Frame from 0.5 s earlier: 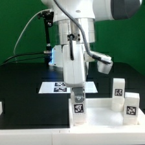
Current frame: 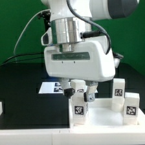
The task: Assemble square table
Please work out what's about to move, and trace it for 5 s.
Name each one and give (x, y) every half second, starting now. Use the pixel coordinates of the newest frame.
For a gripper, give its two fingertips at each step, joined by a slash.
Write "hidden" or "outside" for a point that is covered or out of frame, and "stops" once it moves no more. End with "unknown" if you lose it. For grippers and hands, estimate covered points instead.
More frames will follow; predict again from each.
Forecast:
white table leg with tags: (79, 108) (80, 108) (81, 107) (82, 106) (81, 108) (81, 108) (80, 108) (80, 108) (80, 109) (78, 109) (78, 109)
gripper: (70, 96)/(87, 100) (69, 100)/(96, 101) (76, 101)/(88, 102) (82, 98)/(88, 102) (85, 99)/(83, 104) (77, 100)/(92, 106) (66, 101)/(91, 105) (74, 101)/(82, 104) (77, 101)/(77, 105) (77, 101)/(75, 106) (71, 101)/(84, 107)

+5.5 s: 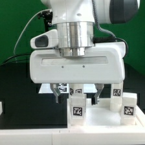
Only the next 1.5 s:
gripper: (63, 103)/(92, 104) (71, 103)/(82, 104) (74, 101)/(80, 104) (81, 101)/(78, 105)

